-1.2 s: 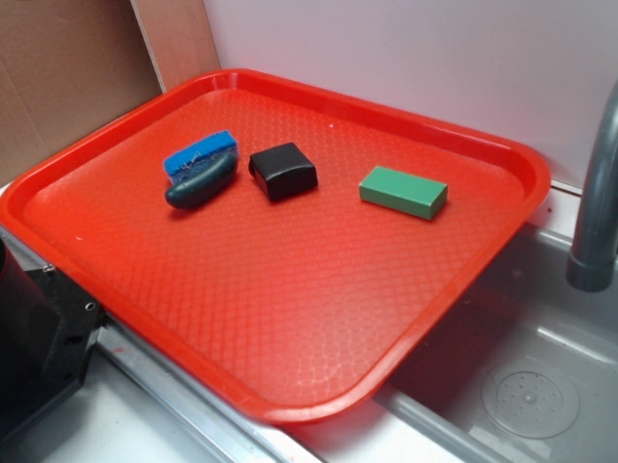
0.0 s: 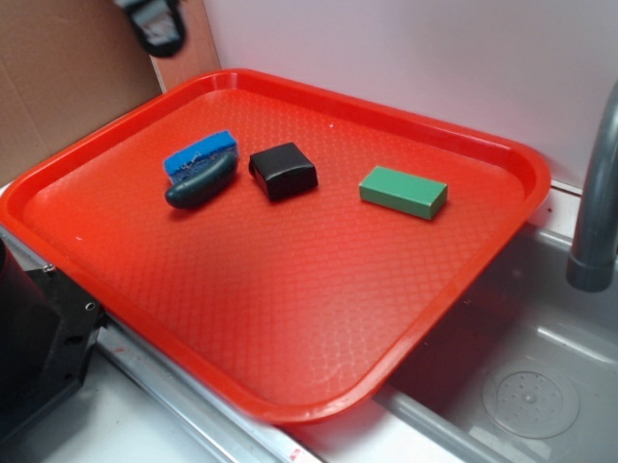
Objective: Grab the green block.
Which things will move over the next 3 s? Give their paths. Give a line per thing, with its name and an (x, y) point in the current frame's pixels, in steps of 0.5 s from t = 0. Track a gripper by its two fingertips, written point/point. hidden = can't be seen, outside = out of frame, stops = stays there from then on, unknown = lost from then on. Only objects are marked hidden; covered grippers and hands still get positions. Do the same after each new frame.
green block: (404, 192) (404, 192) (404, 192) (411, 190) (420, 187) (361, 136) (276, 57)
robot's right gripper: outside/(179, 34) (303, 50)/(283, 90) (381, 109)/(353, 147) (409, 160)/(376, 200) (412, 166)/(389, 198) (340, 125)/(332, 157) (225, 46)/(247, 66)

